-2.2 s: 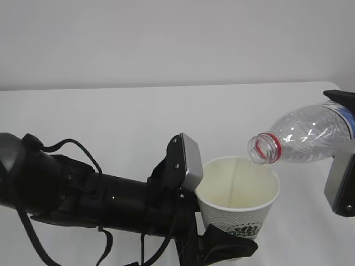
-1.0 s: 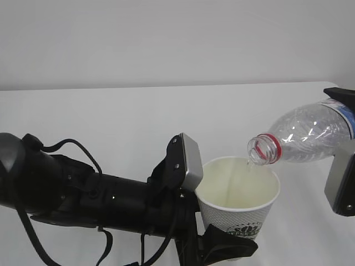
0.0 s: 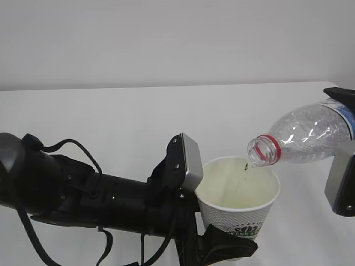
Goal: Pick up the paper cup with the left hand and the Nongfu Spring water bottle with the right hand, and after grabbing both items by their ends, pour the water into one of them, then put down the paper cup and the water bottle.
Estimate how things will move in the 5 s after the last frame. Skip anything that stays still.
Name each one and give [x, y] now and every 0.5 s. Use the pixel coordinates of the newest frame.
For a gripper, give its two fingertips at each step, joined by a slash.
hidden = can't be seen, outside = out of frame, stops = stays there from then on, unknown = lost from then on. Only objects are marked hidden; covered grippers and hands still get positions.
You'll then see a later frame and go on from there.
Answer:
white paper cup: [237, 206] [237, 206] [237, 206] [237, 206] [237, 206] [237, 206] [237, 206] [236, 207] [239, 209] [241, 212] [241, 212]
robot's left gripper: [241, 213]/[252, 246] [241, 213]/[252, 246] [241, 213]/[252, 246] [240, 213]/[252, 246] [240, 213]/[252, 246] [240, 213]/[252, 246] [240, 213]/[252, 247] [240, 213]/[251, 247] [240, 213]/[251, 247] [244, 219]/[256, 254] [244, 219]/[256, 254]

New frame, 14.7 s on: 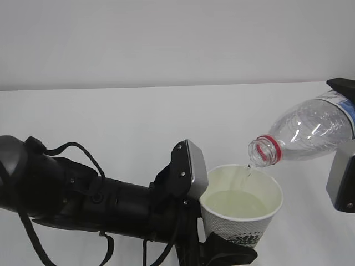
white paper cup: [239, 213] [239, 213] [239, 213] [239, 213] [239, 213] [239, 213] [240, 207] [240, 205] [238, 198] [234, 190] [224, 178]
clear plastic water bottle: [331, 121] [331, 121] [331, 121] [331, 120] [331, 120] [331, 119] [332, 116] [341, 101] [349, 95] [352, 94] [344, 101]
robot's left gripper: [241, 220]/[252, 254] [241, 220]/[252, 254] [240, 220]/[252, 254] [240, 220]/[252, 254] [240, 220]/[252, 254] [240, 219]/[252, 254] [241, 213]/[254, 246] [241, 212]/[254, 244] [241, 207]/[255, 238] [241, 199]/[256, 228] [239, 191]/[255, 219]
robot's right gripper: [326, 115]/[332, 84] [326, 115]/[332, 84] [326, 115]/[333, 84] [326, 115]/[333, 84] [326, 115]/[333, 84] [325, 115]/[333, 83] [323, 115]/[336, 83] [320, 110]/[342, 79] [320, 107]/[348, 81] [331, 99]/outside [324, 104]/outside

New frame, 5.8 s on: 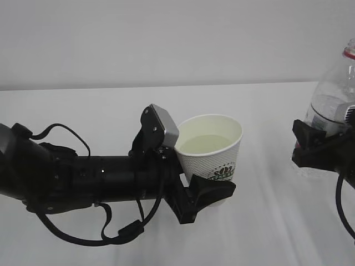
white paper cup: [209, 157] [206, 156] [204, 155] [204, 155] [204, 155] [204, 155] [204, 155] [204, 155] [202, 152] [201, 149] [178, 140]
clear plastic water bottle: [329, 112] [310, 110] [291, 106] [285, 105] [283, 107] [282, 110] [282, 110] [280, 110] [278, 110] stops
robot's left gripper: [215, 165]/[230, 187] [210, 161]/[226, 183] [210, 162]/[226, 183] [210, 162]/[225, 183] [210, 162]/[225, 184] [210, 162]/[225, 184] [210, 162]/[225, 184] [210, 162]/[225, 184] [210, 162]/[225, 184] [207, 158]/[223, 177] [191, 140]/[207, 155]
robot's right gripper: [297, 128]/[324, 124] [280, 123]/[305, 119] [265, 117]/[288, 114] [260, 116]/[282, 113] [259, 118]/[282, 115] [256, 116]/[285, 112] [259, 121]/[288, 116] [261, 125]/[291, 120] [261, 139]/[291, 131] [281, 127]/[315, 118] [284, 133]/[317, 124]

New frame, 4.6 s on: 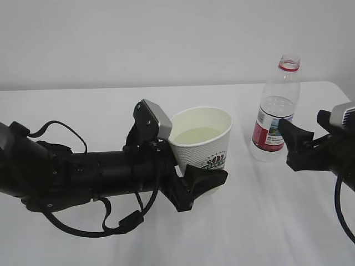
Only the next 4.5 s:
white paper cup: [201, 149] [175, 139] [149, 129] [117, 127] [83, 129] [67, 125] [67, 125] [69, 127] [68, 129] [68, 130]
robot's left gripper: [207, 156]/[223, 175] [186, 136]/[202, 151] [164, 128]/[180, 140] [120, 135]/[138, 144] [90, 139]/[110, 143] [70, 136]/[93, 138] [71, 135]/[93, 136] [72, 139]/[95, 140] [72, 142]/[94, 143] [69, 142]/[92, 142]
robot's right gripper: [282, 126]/[316, 118] [284, 134]/[317, 125] stops

